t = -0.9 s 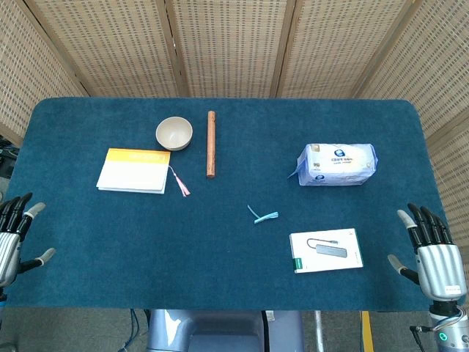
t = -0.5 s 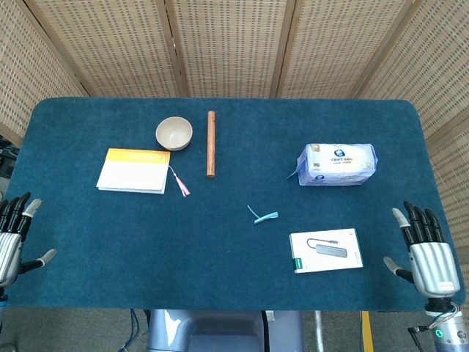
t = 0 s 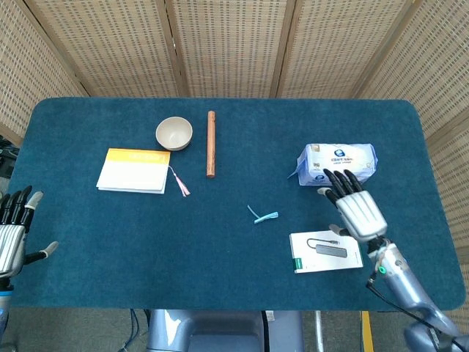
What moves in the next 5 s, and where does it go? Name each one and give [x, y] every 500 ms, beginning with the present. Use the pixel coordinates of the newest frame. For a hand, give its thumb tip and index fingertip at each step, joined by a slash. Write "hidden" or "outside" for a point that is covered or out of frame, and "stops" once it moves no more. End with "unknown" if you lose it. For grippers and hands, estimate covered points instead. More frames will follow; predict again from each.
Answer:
light blue sticky note pad: [266, 217] [266, 217] [266, 217] [266, 217] [266, 217] [264, 215] [250, 207] [230, 202] [221, 206] stops
light blue sticky note strip: [254, 212] [254, 212] [254, 212] [254, 212] [254, 212] [251, 210] [237, 203] [218, 197] [208, 201] stops
left robot hand: [57, 243]/[42, 193] [58, 240]/[42, 189] [60, 240]/[47, 190] [61, 240]/[48, 191] [61, 240]/[48, 191] [67, 237]/[58, 188] [108, 220]/[112, 172] [171, 204]/[185, 164] [198, 205]/[206, 173] [206, 200]/[213, 177] [209, 198]/[214, 186]
right robot hand: [331, 226]/[318, 191] [290, 214]/[281, 192] [280, 217]/[274, 203] [273, 220]/[268, 209] [271, 218]/[268, 212] [269, 216]/[266, 210] [257, 208]/[254, 202] [238, 202]/[236, 197] [229, 206]/[226, 200] stops

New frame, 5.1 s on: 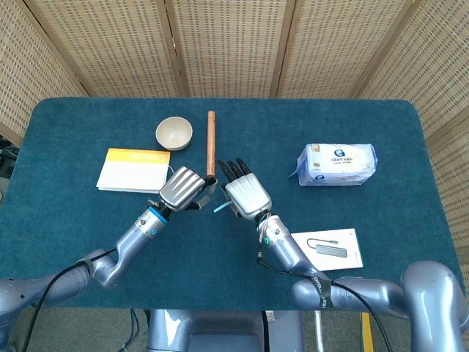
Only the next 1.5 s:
light blue sticky note pad: [224, 205] [226, 204] [244, 197] [253, 199]
light blue sticky note strip: [211, 199] [213, 197] [174, 190] [149, 197]
left robot hand: [210, 197]/[214, 188] [208, 196]/[213, 190] [167, 192]/[171, 186] [138, 199]/[149, 155]
right robot hand: [232, 205]/[229, 199] [234, 203]/[232, 198] [251, 197]/[249, 191] [271, 203]/[256, 158]

